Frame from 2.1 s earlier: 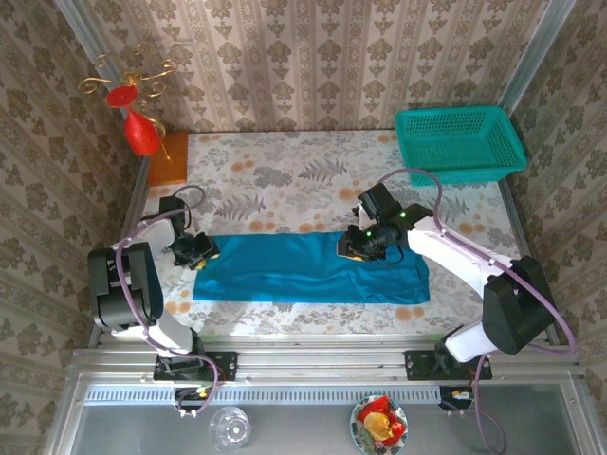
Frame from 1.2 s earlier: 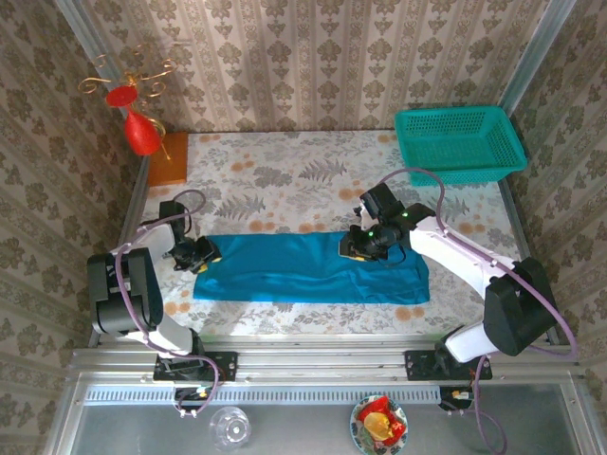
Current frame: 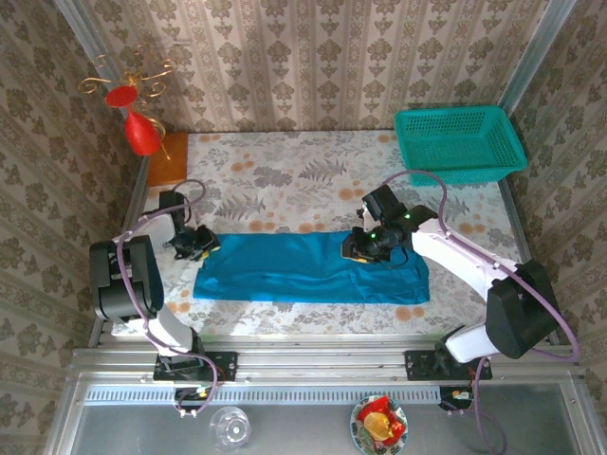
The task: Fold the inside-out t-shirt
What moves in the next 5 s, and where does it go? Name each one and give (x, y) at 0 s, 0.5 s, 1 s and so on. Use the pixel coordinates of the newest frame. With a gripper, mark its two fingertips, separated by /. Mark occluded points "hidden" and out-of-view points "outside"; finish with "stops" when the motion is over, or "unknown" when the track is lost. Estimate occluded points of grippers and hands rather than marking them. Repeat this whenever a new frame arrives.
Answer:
robot's left gripper: (210, 252)/(217, 247) (214, 244)/(214, 243) (208, 248)/(216, 243) (201, 257)/(210, 251) (201, 277)/(212, 269) (209, 286)/(217, 279) (212, 278)/(213, 277) (211, 278)/(213, 276) (207, 279)/(213, 273) (207, 275)/(208, 275) (202, 253)/(203, 253)
robot's right gripper: (345, 255)/(353, 257) (373, 248)/(382, 251) (403, 244)/(411, 248) (406, 248)/(414, 252) (409, 262)/(419, 265) (408, 263)/(418, 267) (407, 274)/(419, 281) (412, 280)/(426, 290) (416, 279)/(417, 280) (417, 278)/(417, 279) (417, 258)/(418, 259)

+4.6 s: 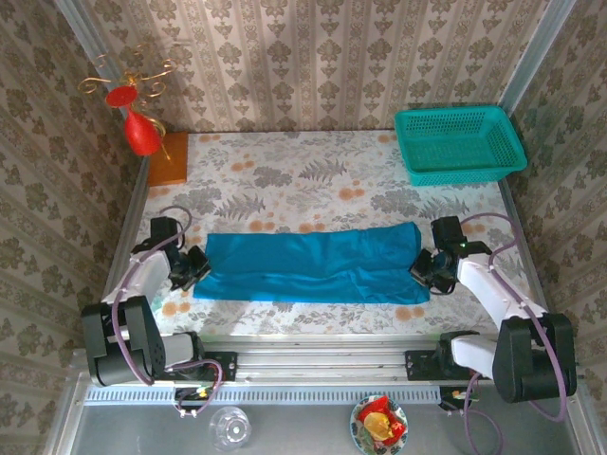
robot's left gripper: (206, 272)/(207, 271) (202, 248)/(202, 247) (200, 197)/(200, 196) (203, 202)/(203, 202) (198, 218)/(199, 218) (203, 255)/(203, 254) (199, 249)/(199, 248) (195, 252)/(202, 247) (209, 249)/(215, 245) (209, 231)/(214, 228) (213, 235)/(217, 233)
robot's right gripper: (417, 277)/(418, 278) (417, 250)/(417, 250) (412, 183)/(413, 183) (413, 190)/(414, 191) (417, 228)/(418, 228) (418, 258)/(418, 259) (420, 257)/(421, 258) (413, 258)/(422, 261) (370, 275)/(383, 273) (378, 267)/(379, 267) (378, 257)/(390, 259)

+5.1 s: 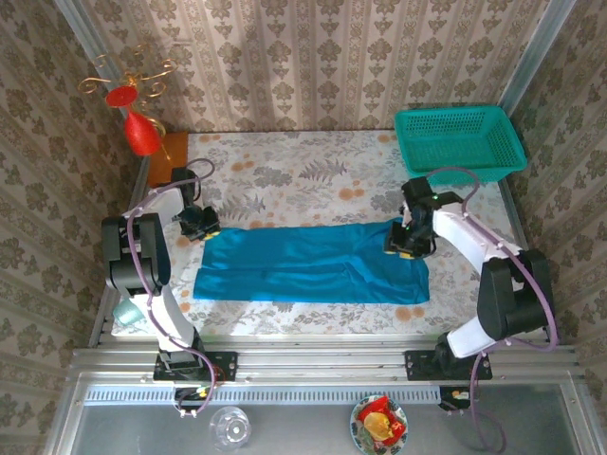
blue t-shirt: (314, 264) (314, 264) (314, 264) (314, 264) (314, 264) (314, 264) (316, 264) (346, 263) (359, 263) (334, 263) (318, 262)
robot's left gripper: (213, 235)/(217, 233) (212, 238)/(214, 237) (210, 238)/(211, 238) (209, 235)/(211, 234) (212, 235)/(214, 234) (212, 235)/(214, 234) (211, 236)/(213, 235) (210, 238)/(212, 238) (238, 260)/(239, 259) (250, 264)/(251, 264) (251, 264)/(252, 264)
robot's right gripper: (389, 251)/(400, 254) (402, 245)/(406, 247) (418, 253)/(419, 253) (414, 248)/(431, 254) (404, 255)/(425, 262) (403, 259)/(423, 264) (410, 262)/(414, 262) (433, 262)/(434, 262) (442, 251)/(443, 251) (370, 257)/(371, 258) (312, 251)/(313, 251)

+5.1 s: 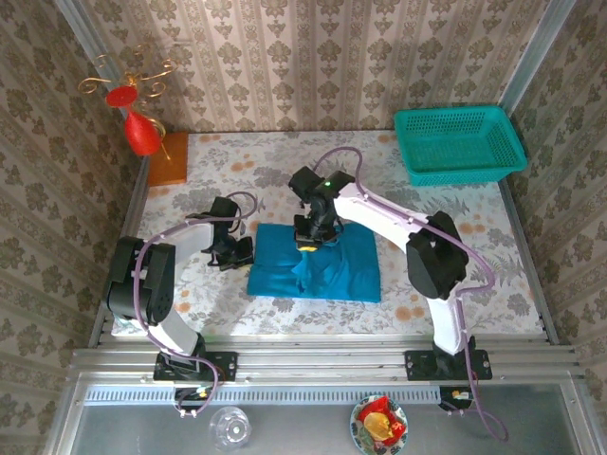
robot's left gripper: (251, 264)/(252, 264) (252, 264)/(252, 264) (246, 258)/(249, 257) (260, 283)/(270, 281) (264, 292)/(273, 290) (263, 283)/(263, 283) (249, 297)/(251, 296) (237, 278)/(249, 275) (282, 240)/(295, 242) (290, 238)/(302, 245) (294, 237)/(308, 245)
robot's right gripper: (304, 249)/(305, 249) (280, 248)/(281, 248) (276, 242)/(289, 244) (342, 274)/(357, 277) (347, 285)/(365, 288) (358, 293)/(365, 294) (358, 293)/(365, 294) (357, 285)/(370, 287) (352, 274)/(365, 276) (349, 281)/(364, 283) (353, 289)/(370, 290)

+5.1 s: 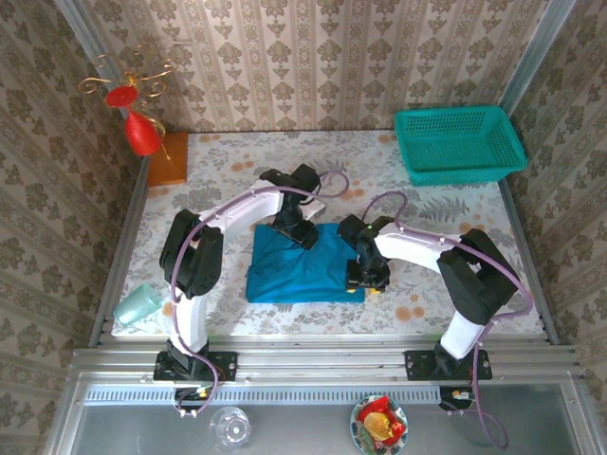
robot's left gripper: (295, 238)/(308, 246) (292, 238)/(294, 239) (259, 219)/(261, 219) (250, 226)/(258, 226) (241, 222)/(250, 222) (264, 284)/(265, 284) (254, 284)/(256, 284) (273, 278)/(274, 278) (265, 282)/(266, 282) (260, 246)/(260, 246) (270, 223)/(271, 222)
robot's right gripper: (354, 290)/(370, 291) (353, 291)/(370, 292) (354, 292)/(371, 293) (354, 291)/(371, 293) (345, 278)/(361, 280) (340, 279)/(350, 281) (345, 281)/(356, 284) (330, 233)/(340, 236) (335, 232)/(344, 235) (343, 279)/(353, 283) (325, 303)/(337, 307)

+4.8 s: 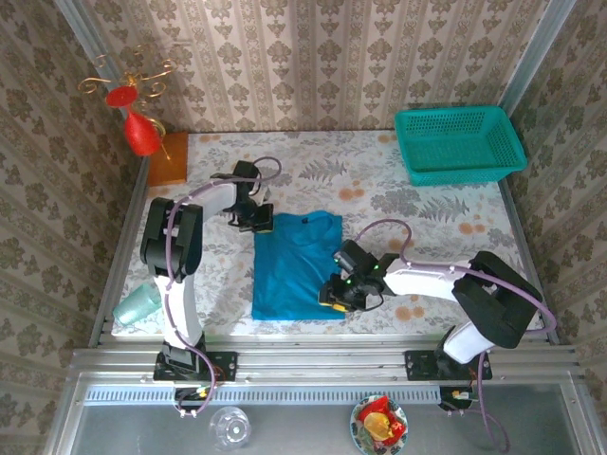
robot's left gripper: (269, 230)/(270, 229) (277, 233)/(278, 233) (301, 262)/(301, 262) stops
robot's right gripper: (324, 303)/(335, 307) (322, 276)/(333, 280) (320, 256)/(329, 259) (334, 235)/(342, 239) (340, 222)/(350, 226) (337, 225)/(339, 226) (328, 216)/(329, 216) (332, 224)/(333, 224) (334, 221)/(341, 223) (333, 223)/(342, 226) (331, 224)/(339, 226)

